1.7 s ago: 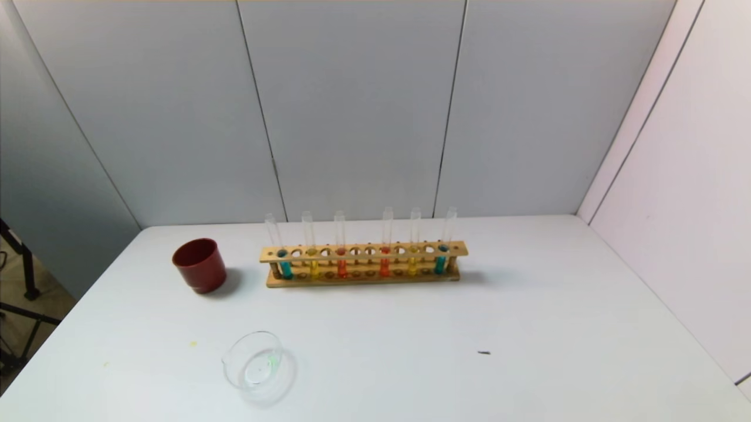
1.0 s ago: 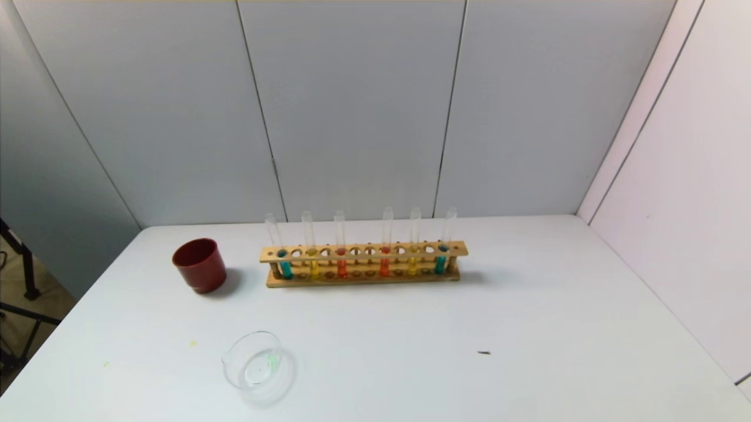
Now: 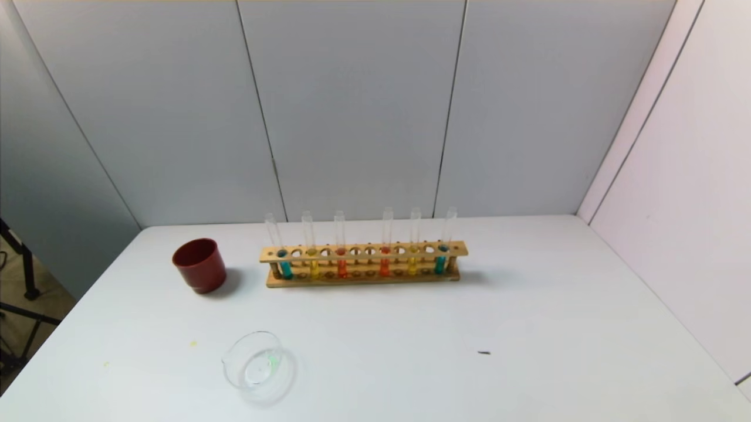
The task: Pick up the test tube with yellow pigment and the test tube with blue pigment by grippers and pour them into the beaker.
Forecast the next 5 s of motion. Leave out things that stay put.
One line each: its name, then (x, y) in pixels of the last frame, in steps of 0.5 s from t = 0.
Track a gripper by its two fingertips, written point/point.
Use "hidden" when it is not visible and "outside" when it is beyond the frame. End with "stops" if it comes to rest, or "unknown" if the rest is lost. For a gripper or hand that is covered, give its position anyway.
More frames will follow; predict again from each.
robot's left gripper: outside outside/(76, 351) (105, 253)/(172, 269) (176, 242)/(232, 253) (209, 237)/(259, 246) (226, 234)/(274, 241) (241, 231)/(287, 238) (252, 230)/(296, 237) (263, 230)/(294, 236) (275, 233)/(282, 234) (274, 230)/(281, 231)

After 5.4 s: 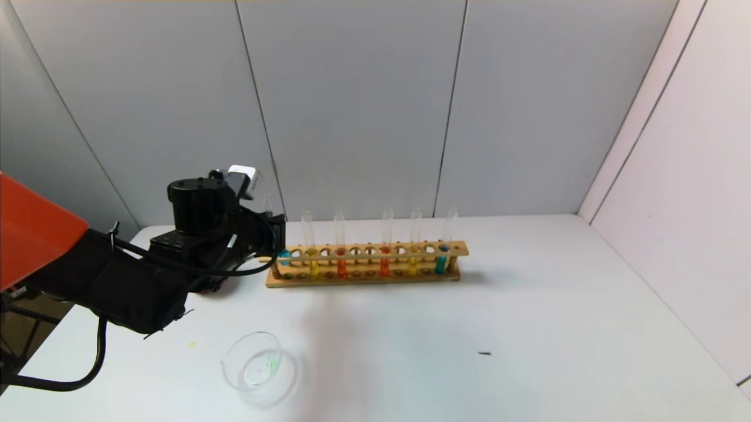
test tube with blue pigment: (276, 231) (272, 218) (264, 202) (216, 225) (160, 260) (139, 294) hidden hidden hidden hidden (159, 376)
robot's left gripper: (275, 217)/(282, 218) (273, 203)/(280, 204) (261, 184)/(269, 185) (219, 204)/(228, 206) (168, 243)/(177, 248) (155, 275)/(164, 282) (158, 319)/(165, 328) (169, 339)/(175, 348) (180, 358)/(184, 368) (187, 365)/(191, 375) (186, 356)/(188, 366)

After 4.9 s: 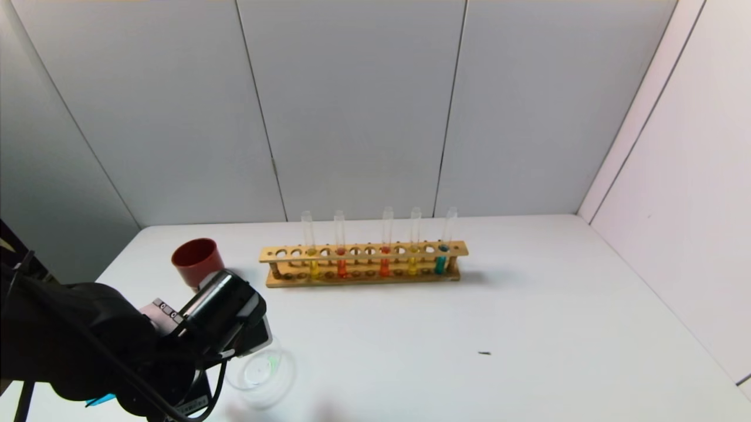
test tube with blue pigment: (160, 376) (159, 374) (161, 372) (164, 368) (167, 364) (170, 360) (173, 361) (175, 363) (177, 365) (179, 366) (176, 359)
robot's left gripper: (187, 357)/(190, 367) (180, 358)/(182, 368) (179, 359)/(180, 370) (189, 354)/(189, 365) (194, 350)/(194, 360) (194, 350)/(193, 361) (197, 352)/(195, 363) (197, 358)/(195, 369) (202, 362)/(199, 373) (202, 362)/(199, 374) (200, 356)/(198, 368)

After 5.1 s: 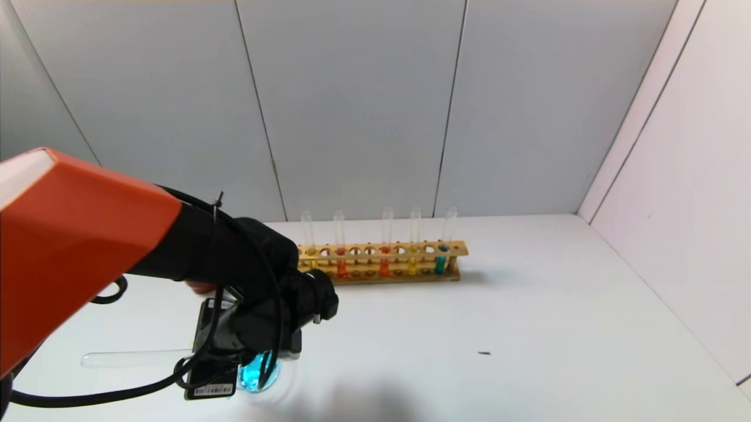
test tube with blue pigment: (175, 358) (165, 299) (147, 265) (166, 233) (172, 202) (169, 185) (179, 196) (185, 210) (192, 224) (196, 237) (195, 243)
robot's left gripper: (199, 349)/(197, 361) (179, 290)/(185, 299) (153, 256)/(161, 263) (171, 225)/(181, 228) (174, 195)/(184, 196) (169, 180)/(178, 180) (181, 193)/(189, 192) (186, 199)/(194, 198) (194, 212)/(202, 212) (194, 226)/(202, 226) (182, 224)/(209, 223)

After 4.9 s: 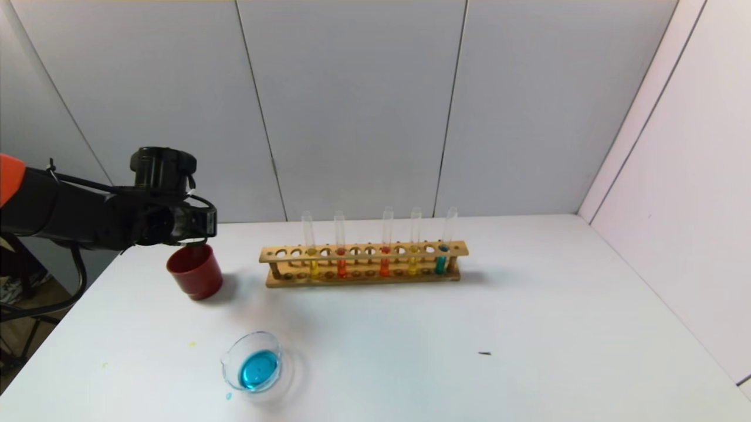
test tube with yellow pigment: (311, 246) (311, 246) (311, 246) (311, 246) (311, 246) (311, 246) (311, 246) (311, 246) (311, 246) (310, 242) (307, 222)
robot's left gripper: (185, 226)/(207, 225) (163, 212)/(218, 209) (183, 220)/(242, 221) (222, 232)/(284, 235) (256, 230)/(312, 232) (272, 229)/(324, 230) (282, 229)/(332, 231) (287, 229)/(326, 230) (303, 231)/(311, 232) (303, 230)/(311, 231) (302, 209)/(309, 209)

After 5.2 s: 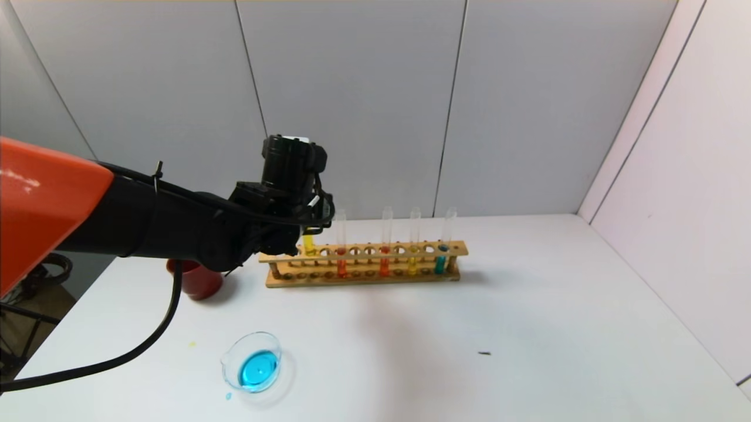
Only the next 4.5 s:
test tube with yellow pigment: (306, 213) (270, 217) (233, 220) (196, 232) (157, 260) hidden hidden hidden hidden hidden
robot's left gripper: (300, 201)/(308, 201) (294, 182)/(303, 182) (250, 190)/(260, 192) (191, 227)/(201, 231) (156, 254)/(164, 261) (149, 280)/(155, 288) (159, 313)/(164, 322) (183, 336)/(186, 345) (192, 346)/(194, 356) (204, 350)/(206, 360)

